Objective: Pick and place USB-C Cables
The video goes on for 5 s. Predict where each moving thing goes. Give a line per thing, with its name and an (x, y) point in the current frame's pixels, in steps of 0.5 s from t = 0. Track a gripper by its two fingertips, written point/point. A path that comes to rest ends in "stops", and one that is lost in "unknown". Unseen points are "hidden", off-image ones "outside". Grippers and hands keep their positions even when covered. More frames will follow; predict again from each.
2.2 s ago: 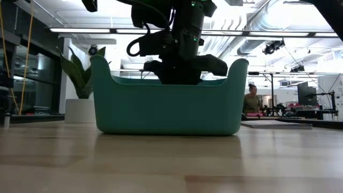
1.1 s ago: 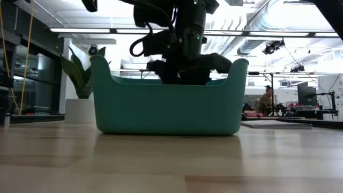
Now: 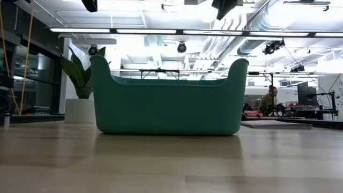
robot's right gripper: (224, 13)/(219, 20) outside outside/(225, 4) outside/(225, 0) outside outside/(276, 11) outside outside outside outside outside

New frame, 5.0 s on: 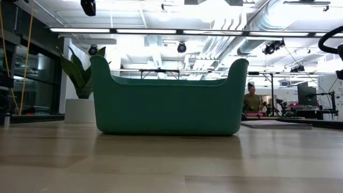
coiled red USB-C cable: hidden (312, 120) (276, 114) (243, 52) (240, 14) (242, 8) (233, 10) (199, 19) (191, 20) (180, 20) (164, 17)
robot's right gripper: outside outside (262, 117)/(262, 117) (229, 48)/(229, 48) outside outside outside (189, 1)/(189, 1) outside (174, 1)/(174, 2) outside/(174, 4)

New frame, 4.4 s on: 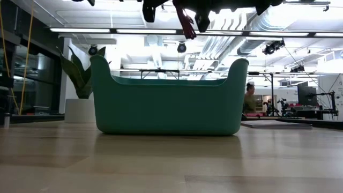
coiled red USB-C cable: (185, 20) (168, 18) (152, 15) (135, 13) (122, 10) (117, 10) (117, 9) (146, 12) (164, 48) (179, 79) (181, 87)
robot's left gripper: outside outside outside outside outside outside outside outside (189, 37)/(189, 37) (190, 84)/(190, 84) (187, 97)/(187, 97)
robot's right gripper: (174, 1)/(174, 1) outside/(174, 4) outside/(178, 7) (221, 5)/(220, 23) outside/(237, 0) outside outside outside outside/(238, 5) outside/(238, 9) outside/(238, 10)

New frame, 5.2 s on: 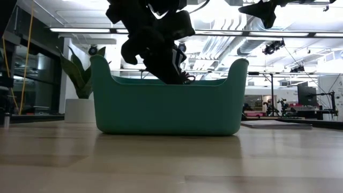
robot's left gripper: (188, 97)/(187, 97) (188, 96)/(186, 97) (188, 77)/(185, 75) (158, 6)/outside outside outside outside (143, 33)/(151, 25) (140, 94)/(150, 93) (139, 113)/(148, 114) (137, 121)/(145, 122)

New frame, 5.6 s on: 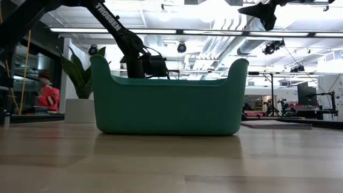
coiled black USB-C cable: hidden (167, 44) hidden hidden hidden (164, 7) (189, 31) hidden hidden hidden hidden
robot's left gripper: (140, 121)/(140, 121) (155, 52)/(155, 52) outside outside outside (161, 7)/(161, 7) (161, 60)/(161, 60) (148, 107)/(148, 107) (147, 117)/(147, 118) (148, 116)/(146, 119) (150, 112)/(145, 117)

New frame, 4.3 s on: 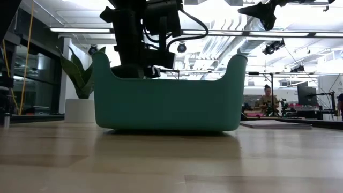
robot's left gripper: (148, 117)/(146, 119) (149, 115)/(145, 119) (158, 97)/(153, 100) (181, 27)/(182, 21) outside outside outside outside outside outside (82, 8)/(82, 8)
robot's right gripper: outside/(237, 10) outside/(237, 10) outside/(237, 10) outside/(237, 11) outside/(237, 11) outside/(237, 12) outside outside outside outside outside

